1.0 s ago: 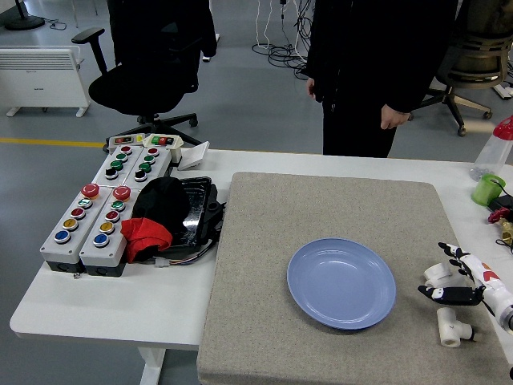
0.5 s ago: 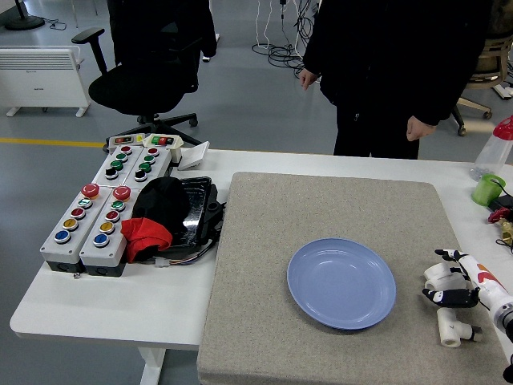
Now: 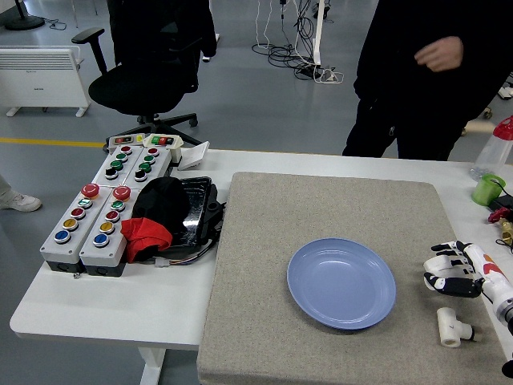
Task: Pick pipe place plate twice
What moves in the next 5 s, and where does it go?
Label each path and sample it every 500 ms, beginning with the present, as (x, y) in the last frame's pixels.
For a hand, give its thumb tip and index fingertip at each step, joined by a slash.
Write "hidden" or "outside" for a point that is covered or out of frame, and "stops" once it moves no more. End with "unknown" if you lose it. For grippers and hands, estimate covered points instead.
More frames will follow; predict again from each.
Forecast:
white plastic pipe tee fitting: (442, 271) (385, 249) (340, 267) (314, 281) stops
white pipe valve with metal cap: (457, 328) (457, 328) (457, 328) (457, 328) (457, 328) (457, 328) (457, 328) (457, 328) (459, 328) (446, 295) (376, 274)
five-fingered robot hand: (425, 274)/(431, 248) (367, 253)/(371, 225) (323, 274)/(324, 237) (310, 282)/(312, 227) (365, 279)/(370, 216) (416, 323)/(416, 257) (434, 349)/(429, 287) (436, 348)/(431, 296) (440, 345)/(434, 306) (427, 311)/(422, 274) (359, 291)/(354, 254)
human hand on the left: outside outside outside outside outside outside outside outside outside (329, 79)/(325, 81) (320, 79)/(313, 80)

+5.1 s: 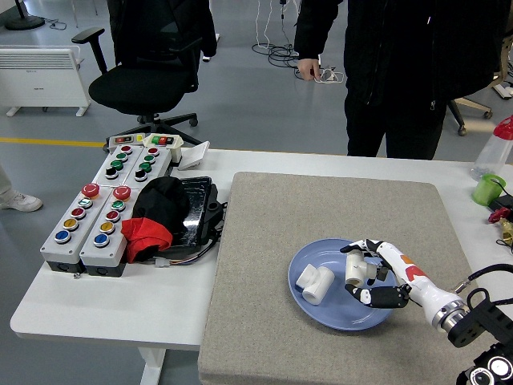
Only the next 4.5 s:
white plastic pipe tee fitting: (315, 283) (315, 283) (315, 283) (315, 283) (315, 283) (315, 283) (338, 273) (375, 256) (424, 323) (445, 290)
white pipe valve with metal cap: (362, 269) (359, 290) (355, 290) (355, 290) (355, 290) (355, 290) (376, 280) (412, 264) (461, 334) (461, 334)
five-fingered robot hand: (345, 286)/(341, 250) (341, 306)/(337, 257) (344, 257)/(360, 204) (492, 211)/(483, 187) outside outside outside outside outside outside
human hand on the left: (318, 79)/(311, 80) (342, 79)/(340, 82) (337, 71)/(327, 78) (319, 83)/(313, 85) (318, 85)/(309, 92) (348, 196)/(338, 221) (376, 254)/(381, 282) (403, 241)/(421, 261) (458, 318)/(472, 343) (483, 290)/(471, 299)

